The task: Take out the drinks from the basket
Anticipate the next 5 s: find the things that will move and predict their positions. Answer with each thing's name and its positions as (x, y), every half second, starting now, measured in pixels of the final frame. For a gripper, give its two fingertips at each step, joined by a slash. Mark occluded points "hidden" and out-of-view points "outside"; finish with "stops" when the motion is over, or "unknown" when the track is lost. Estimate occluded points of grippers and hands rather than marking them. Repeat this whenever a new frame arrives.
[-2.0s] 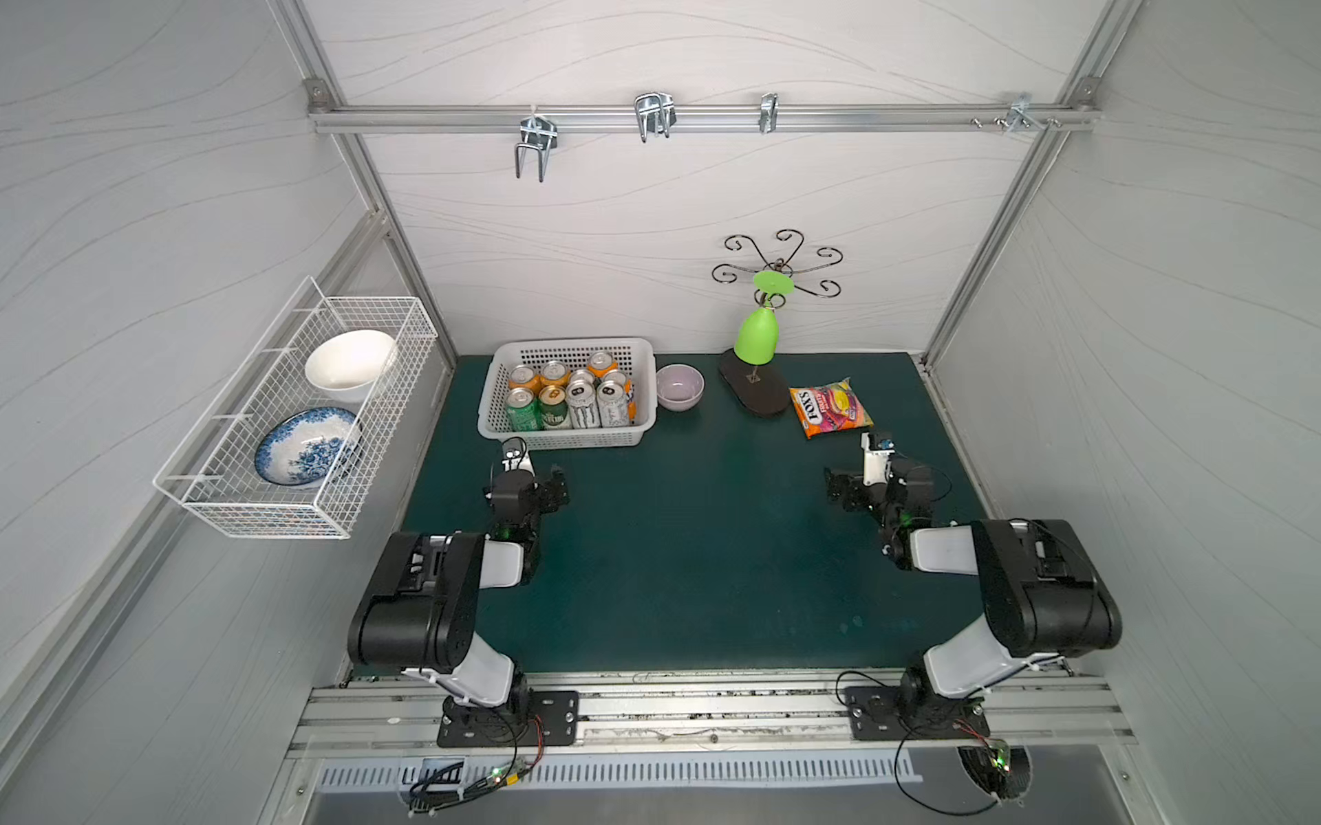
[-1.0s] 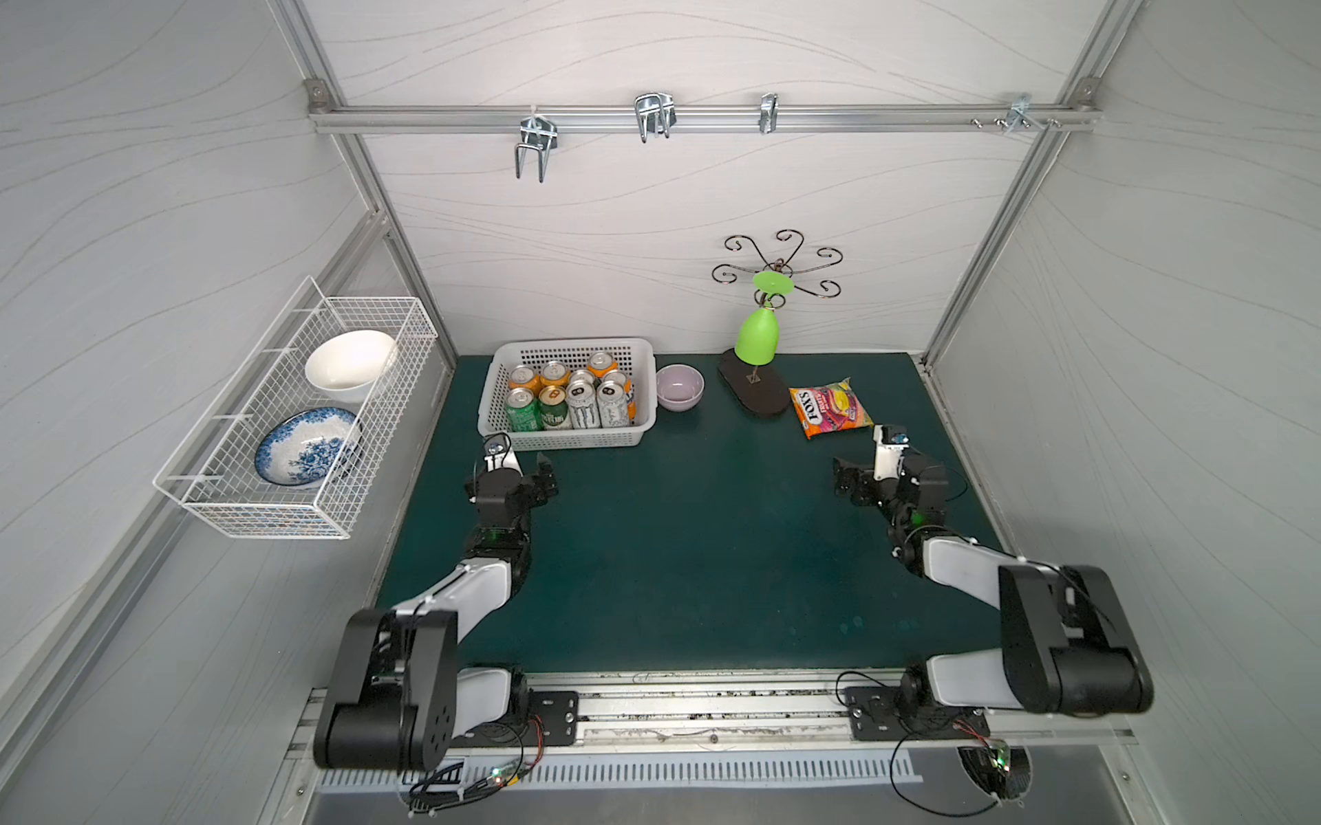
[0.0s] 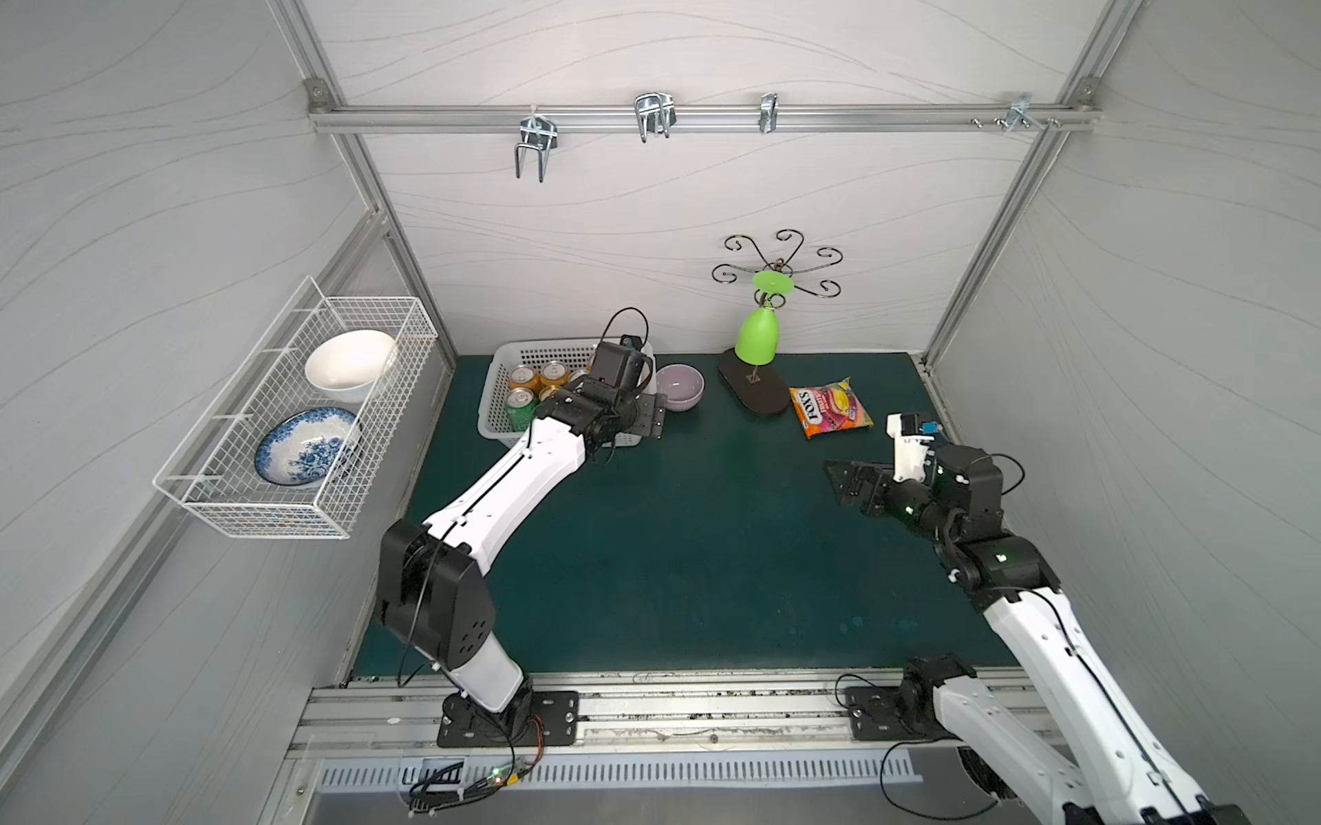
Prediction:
white plastic basket: (568, 392) (568, 392) (568, 392) (567, 392) (565, 392) (555, 398) (555, 410) (566, 429) (590, 439) (621, 443) (654, 446)
tall silver can: hidden hidden (582, 404) (582, 404) (581, 405) (566, 412) (557, 435) (568, 458) (597, 464) (635, 464) (671, 467)
orange soda can: hidden hidden (601, 373) (601, 373) (601, 374) (599, 382) (601, 404) (611, 425) (633, 428) (663, 425) (691, 426)
left gripper: (660, 404)/(656, 435) (676, 399)/(668, 423) (664, 411)/(652, 429) (658, 415)/(644, 431) (653, 420)/(645, 432) (638, 439)/(630, 452) (627, 472)/(619, 485) (642, 497)/(634, 509) (675, 498)/(666, 510) (715, 490)/(707, 502) (750, 484)/(742, 497)
right gripper: (826, 464)/(834, 497) (830, 466)/(840, 501) (838, 466)/(846, 503) (840, 468)/(848, 506) (842, 470)/(851, 510) (844, 472)/(852, 511) (848, 476)/(857, 518) (852, 483)/(861, 524) (854, 486)/(862, 528) stops

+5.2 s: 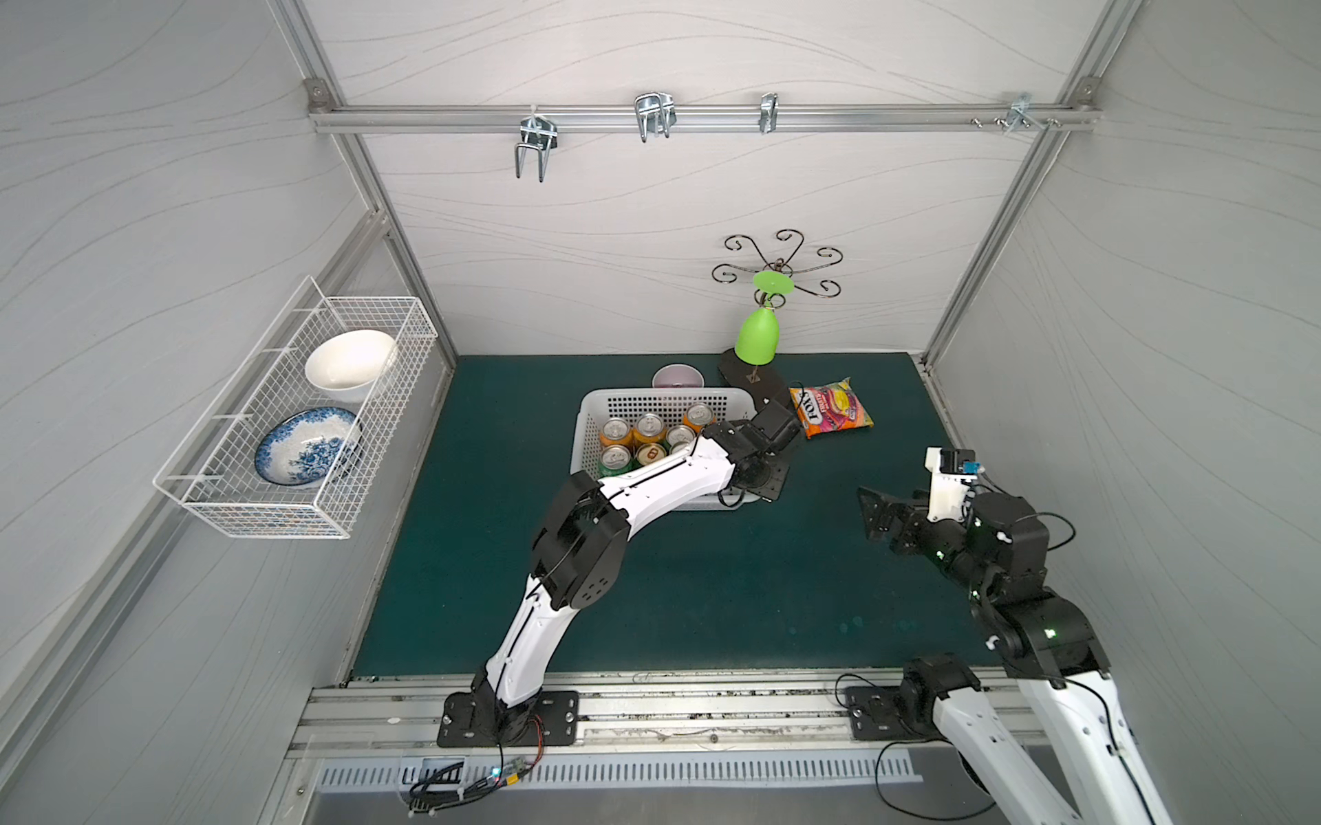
tall silver can: hidden hidden hidden hidden (718, 468) (718, 468) (718, 468) (718, 468) (719, 467) (727, 461) (749, 463)
left gripper: (762, 483)/(753, 495) (794, 471)/(782, 493) (827, 460)/(812, 491) (719, 443)/(712, 476) (592, 447)/(594, 481) (567, 471)/(573, 506) stops
right gripper: (859, 491)/(867, 534) (861, 489)/(870, 531) (864, 487)/(872, 529) (828, 463)/(838, 501) (770, 441)/(785, 475) (722, 457)/(740, 487) (706, 464)/(726, 488) (706, 462)/(724, 484) (709, 456)/(726, 477) (721, 441)/(740, 464) (748, 442)/(768, 469)

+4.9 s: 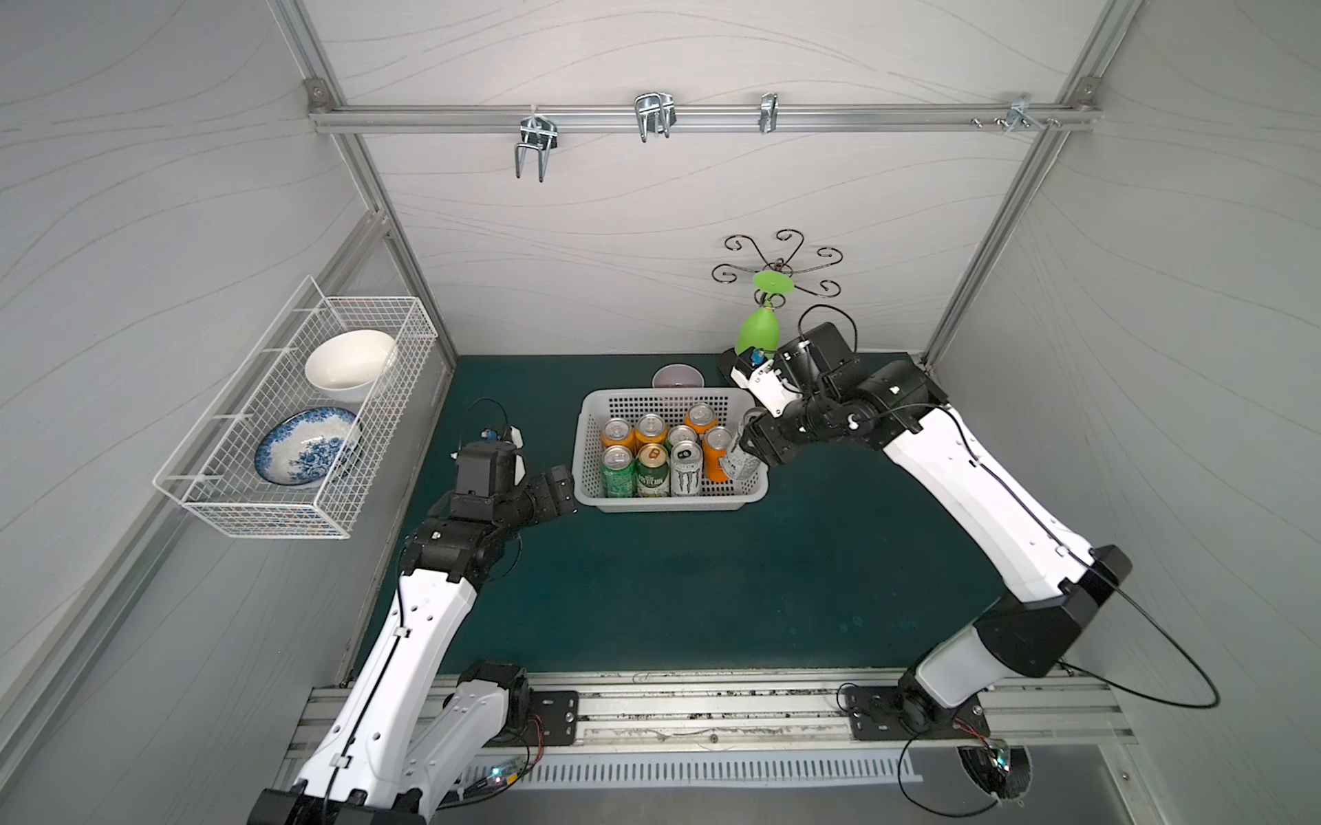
tall silver can: (741, 454) (770, 487) (772, 505) (766, 514) stops
left gripper: (570, 472)/(574, 507) (570, 472)/(574, 507) (570, 472)/(575, 507) (572, 470)/(576, 505) (572, 470)/(576, 505) (572, 470)/(576, 505) (572, 471)/(577, 506) (575, 472)/(579, 508) (578, 472)/(581, 509) (589, 468)/(591, 505) (642, 450)/(641, 485)
right gripper: (741, 433)/(762, 460) (766, 466)/(786, 495) (767, 488)/(788, 517) (760, 498)/(780, 526) (755, 505)/(775, 532) (755, 511)/(773, 538) (750, 511)/(770, 540) (759, 499)/(779, 533) (805, 479)/(819, 516) (848, 483)/(854, 522) (846, 483)/(852, 522)

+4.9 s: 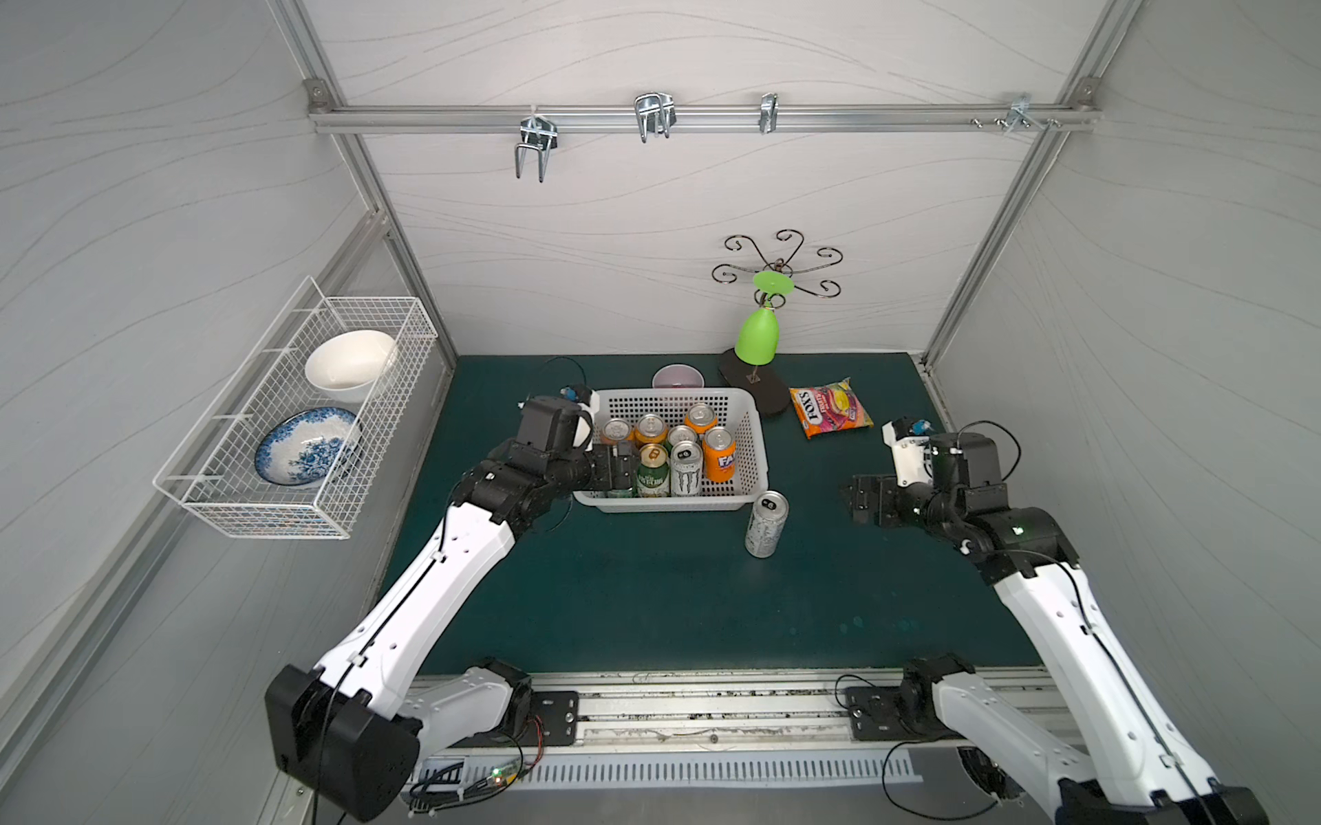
tall silver can: (685, 468) (685, 468) (685, 468) (685, 468) (685, 468) (685, 468) (696, 474) (705, 486) (712, 518) (721, 523) (722, 532)
left gripper: (634, 452)/(634, 487) (698, 439)/(689, 470) (716, 445)/(704, 474) (700, 454)/(687, 476) (696, 454)/(685, 474) (696, 452)/(685, 472) (708, 456)/(694, 483) (720, 468)/(703, 498) (728, 500)/(709, 528) (735, 507)/(717, 531) (737, 518)/(720, 541)

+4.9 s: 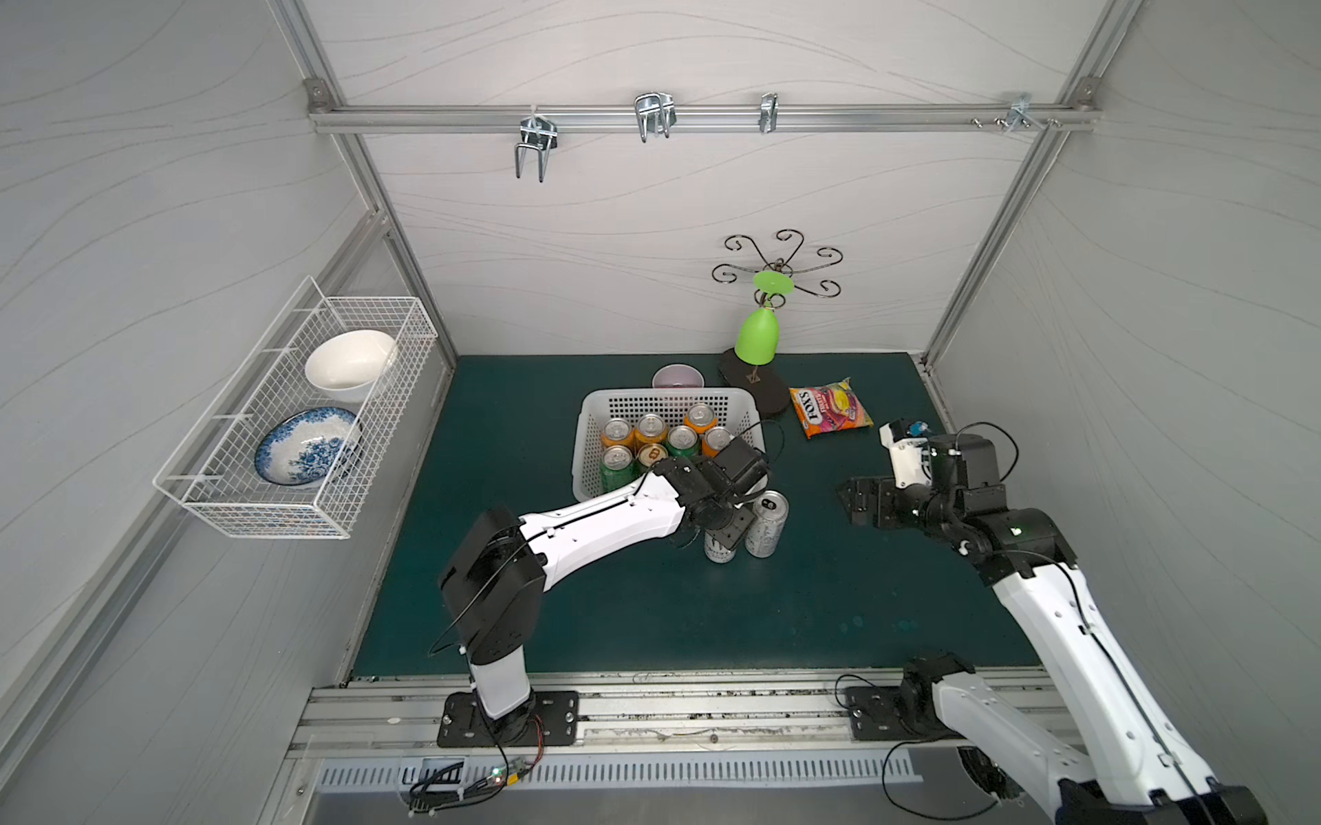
left gripper: (737, 518)/(720, 540) (737, 518)/(720, 542) (744, 516)/(726, 543) (752, 514)/(732, 544) (748, 516)/(728, 547) (699, 484)/(686, 519) (673, 467)/(664, 504) (649, 471)/(642, 508) (642, 481)/(634, 518) stops
right gripper: (842, 483)/(850, 522) (842, 483)/(850, 522) (842, 483)/(850, 522) (842, 483)/(850, 522) (841, 483)/(849, 522) (837, 481)/(847, 520) (812, 464)/(824, 501) (745, 445)/(760, 477) (703, 439)/(721, 464) stops

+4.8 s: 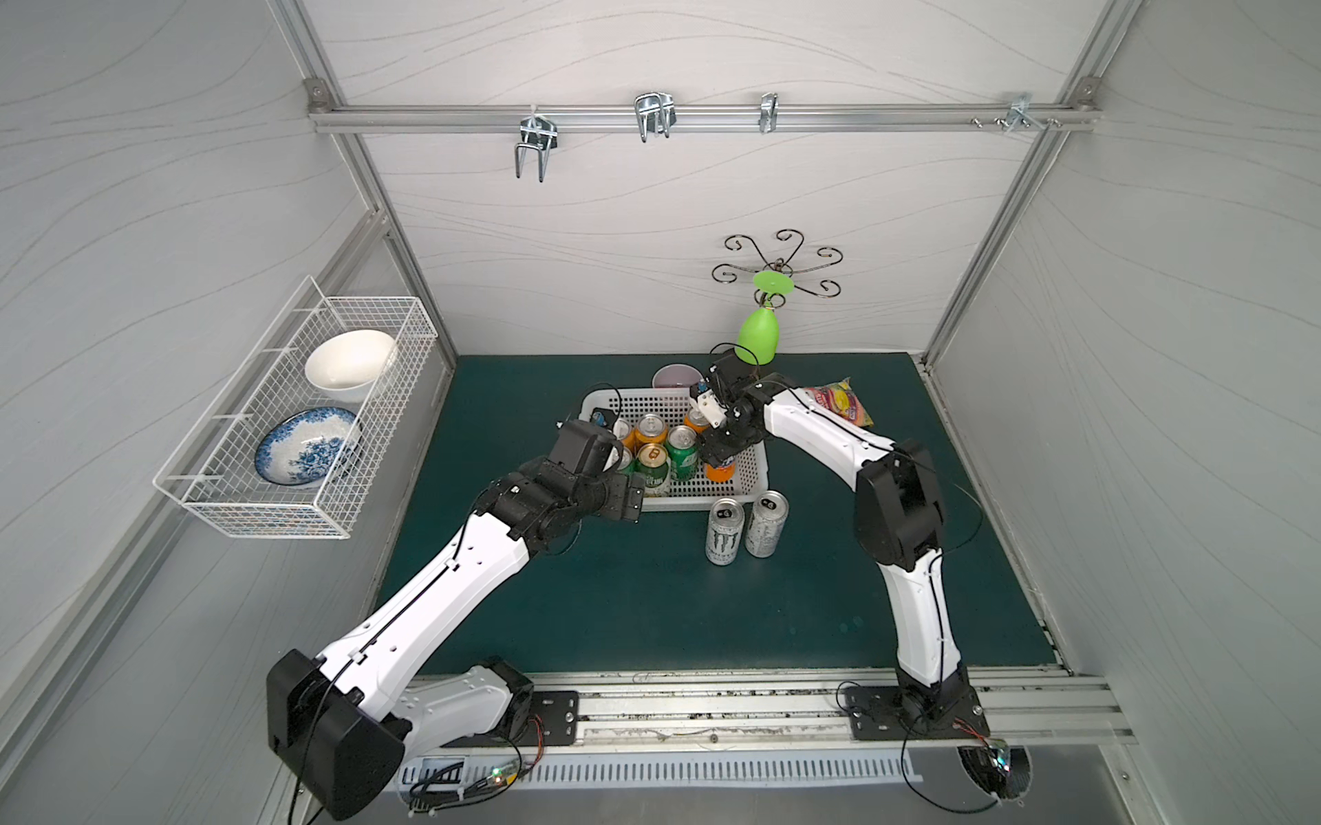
orange soda can: (718, 454) (723, 458) (736, 444) (762, 442) (789, 488) (793, 532) (783, 558) (775, 572) stops
right gripper: (702, 445)/(718, 464) (706, 447)/(723, 466) (719, 430)/(737, 453) (749, 429)/(769, 457) (780, 480)/(802, 512) (783, 528)/(805, 560) (772, 555)/(793, 586) (762, 568)/(783, 597) stops

